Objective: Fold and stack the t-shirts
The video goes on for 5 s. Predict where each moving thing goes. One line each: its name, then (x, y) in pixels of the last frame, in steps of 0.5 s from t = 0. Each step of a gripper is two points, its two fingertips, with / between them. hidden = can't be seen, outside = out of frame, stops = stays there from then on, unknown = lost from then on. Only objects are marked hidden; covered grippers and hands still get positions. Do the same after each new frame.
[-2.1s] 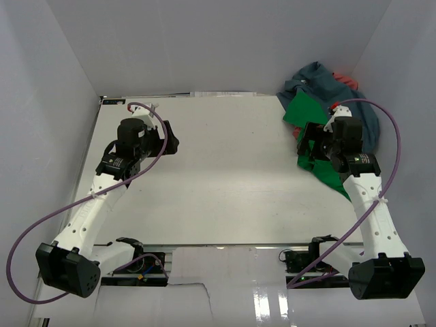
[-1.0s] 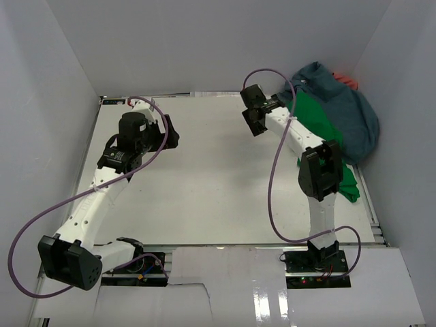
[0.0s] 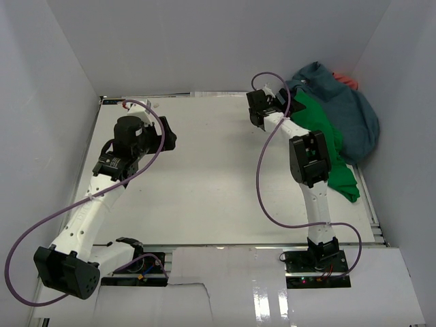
green t-shirt: (322, 144) (321, 145) (319, 145) (318, 145) (305, 147) (294, 151) (287, 161) (283, 168) stops
robot's left gripper: (153, 138)/(175, 136) (155, 140)/(176, 137) (155, 140)/(177, 137) (162, 142)/(183, 140) (180, 145)/(197, 140) (193, 164)/(205, 164) (213, 133)/(224, 149) (218, 146)/(226, 164) (223, 148)/(230, 168) (224, 152)/(231, 171) (230, 155)/(235, 167)
robot's right gripper: (294, 118)/(305, 107) (293, 127)/(304, 115) (303, 122)/(304, 122) (293, 118)/(293, 118) (267, 128)/(267, 128) (249, 141)/(249, 141) (237, 145)/(237, 145) (236, 145)/(236, 145) (236, 149)/(236, 149) stops

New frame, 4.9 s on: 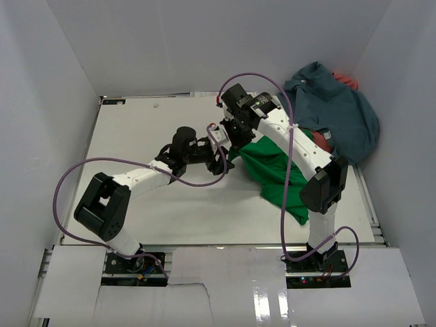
green t-shirt: (281, 170) (281, 170) (279, 170) (275, 170) (266, 167) (255, 163) (250, 161) stops
robot's left gripper: (229, 153)/(235, 166) (230, 159)/(235, 169) (233, 166)/(233, 166) (225, 147)/(225, 147) (214, 119)/(214, 119) (192, 133)/(192, 133) (187, 137)/(187, 137) stops
robot's right gripper: (234, 150)/(234, 150) (235, 149)/(235, 149) (237, 148)/(237, 148) (244, 147)/(266, 140) (249, 192)/(269, 184) (254, 185)/(275, 182) (266, 185)/(283, 188) (270, 186)/(283, 189) (271, 185)/(281, 188) (271, 186)/(280, 188) (275, 186)/(278, 187)

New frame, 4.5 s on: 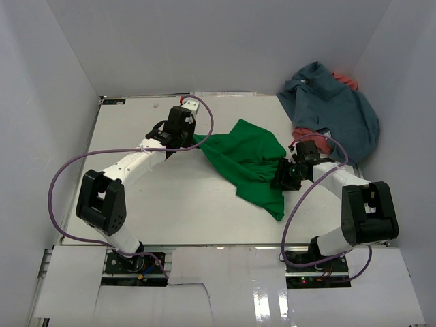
green t-shirt: (250, 161) (250, 159) (250, 157) (251, 154) (243, 141) (236, 127) (234, 121) (246, 148) (257, 179) (249, 192) (233, 188)
robot's left gripper: (188, 138)/(188, 138) (188, 139)/(188, 139) (188, 139)/(188, 139) (186, 143)/(186, 143) (171, 131)/(171, 131) (157, 119)/(157, 119) (141, 91)/(141, 91) (126, 115)/(126, 115) (110, 132)/(110, 132) (125, 135)/(125, 135) (149, 142)/(149, 142)
robot's right gripper: (271, 186)/(280, 188) (274, 186)/(278, 187) (275, 185)/(275, 185) (281, 140)/(281, 140) (284, 116)/(284, 116) (303, 89)/(303, 89) (321, 62)/(321, 62) (367, 90)/(367, 90) (406, 120)/(406, 120) (359, 96)/(359, 96) (304, 105)/(304, 105)

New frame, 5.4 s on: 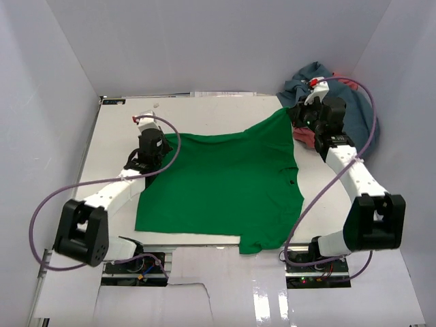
green t-shirt: (225, 183) (223, 177) (221, 171) stops
robot's left gripper: (163, 138)/(163, 138) (161, 125)/(161, 125) (165, 118)/(165, 118) (167, 117)/(169, 117) (157, 121)/(161, 121) (153, 107)/(158, 108) (151, 112)/(167, 113) (137, 121)/(146, 113) (151, 124)/(156, 113) (154, 118)/(158, 109) (155, 118)/(159, 111)
robot's right gripper: (288, 110)/(288, 110) (278, 98)/(278, 98) (270, 102)/(270, 102) (268, 99)/(268, 99) (268, 100)/(268, 100) stops

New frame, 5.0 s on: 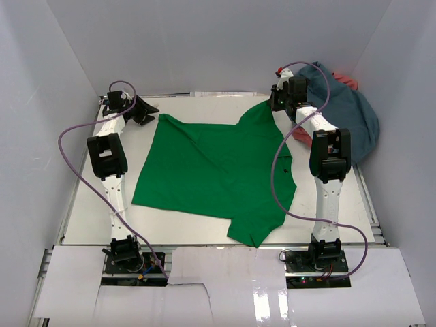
robot's left gripper: (155, 118)/(159, 111) (159, 118)/(162, 112) (163, 117)/(163, 117) (162, 117)/(162, 117) (150, 121)/(150, 121) (147, 126)/(147, 126) (142, 133)/(142, 133) (141, 144)/(141, 144) (139, 155)/(139, 155) (138, 125)/(138, 125) (141, 130)/(141, 130)
robot's right gripper: (269, 103)/(269, 103) (269, 103)/(269, 103) (269, 104)/(269, 104) (269, 103)/(269, 103) (270, 101)/(270, 101) (265, 93)/(265, 93) (258, 97)/(258, 97) (257, 95)/(257, 95) (253, 101)/(253, 101) (251, 104)/(251, 104) (255, 104)/(255, 104)

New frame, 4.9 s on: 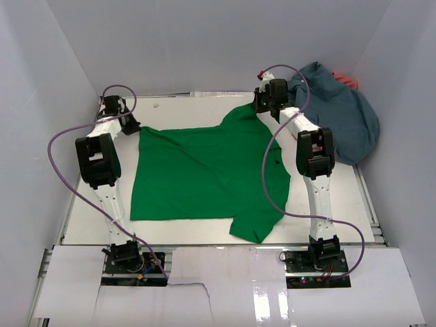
robot's left gripper: (140, 128)/(140, 128) (141, 127)/(141, 127) (142, 123)/(142, 123) (143, 123)/(143, 123) (144, 126)/(144, 126) (143, 126)/(143, 126) (142, 127)/(142, 127) (138, 126)/(138, 126) (136, 134)/(136, 134) (137, 138)/(137, 138) (137, 142)/(137, 142)
robot's right gripper: (253, 105)/(253, 105) (259, 98)/(259, 98) (260, 89)/(260, 89) (260, 97)/(260, 97) (262, 95)/(262, 95) (264, 99)/(264, 99) (268, 103)/(268, 103) (271, 107)/(271, 107) (271, 114)/(271, 114) (271, 122)/(271, 122) (273, 129)/(273, 129)

